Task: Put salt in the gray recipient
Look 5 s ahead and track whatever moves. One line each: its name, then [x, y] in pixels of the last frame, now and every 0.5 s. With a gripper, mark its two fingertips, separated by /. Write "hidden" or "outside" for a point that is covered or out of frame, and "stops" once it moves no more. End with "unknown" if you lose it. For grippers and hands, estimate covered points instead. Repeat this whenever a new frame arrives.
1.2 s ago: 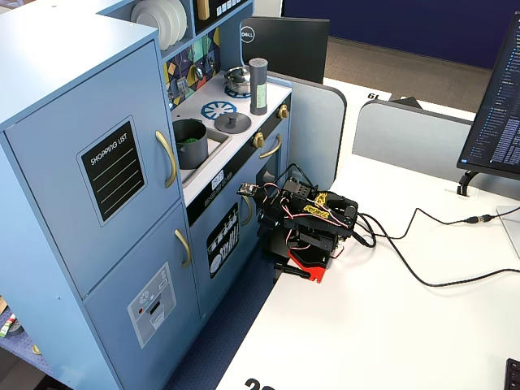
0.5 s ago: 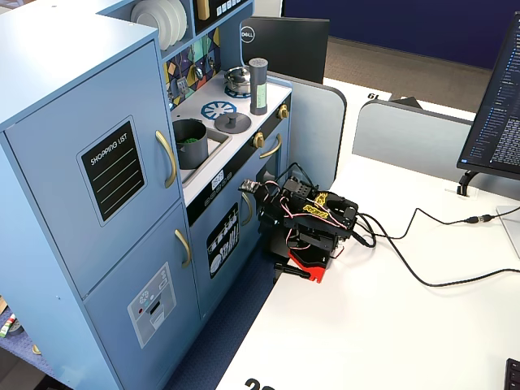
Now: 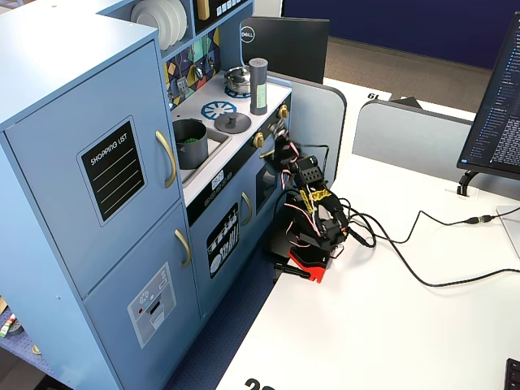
gray cylindrical salt shaker: [258, 86] [258, 86] [258, 86] [258, 86] [252, 85] [230, 87] [200, 98] [185, 103] [181, 103] stops
black robot gripper: [261, 157]/[273, 163] [251, 124]/[270, 128] [242, 97]/[267, 97] [241, 88]/[264, 86] [239, 80]/[259, 80] [218, 76]/[236, 83] [187, 83]/[195, 103] [177, 85]/[177, 111] [176, 85]/[173, 112] stops

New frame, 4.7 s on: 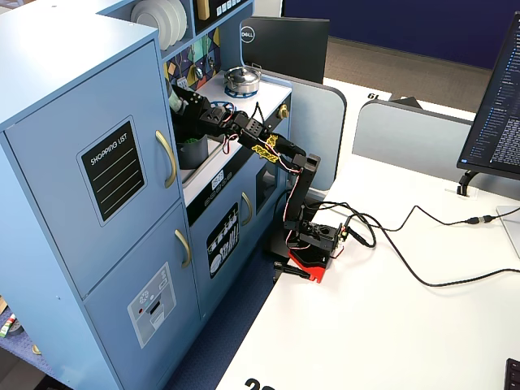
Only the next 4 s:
gray cylindrical salt shaker: [178, 106] [182, 106] [219, 87] [250, 74] [255, 83] stops
black robot gripper: [173, 85]/[170, 113] [175, 86]/[174, 113] [208, 75]/[219, 88] [236, 68]/[257, 70] [242, 76]/[262, 77] [239, 85]/[263, 82] [255, 103]/[272, 102] [249, 193]/[257, 194] [257, 231]/[261, 234]

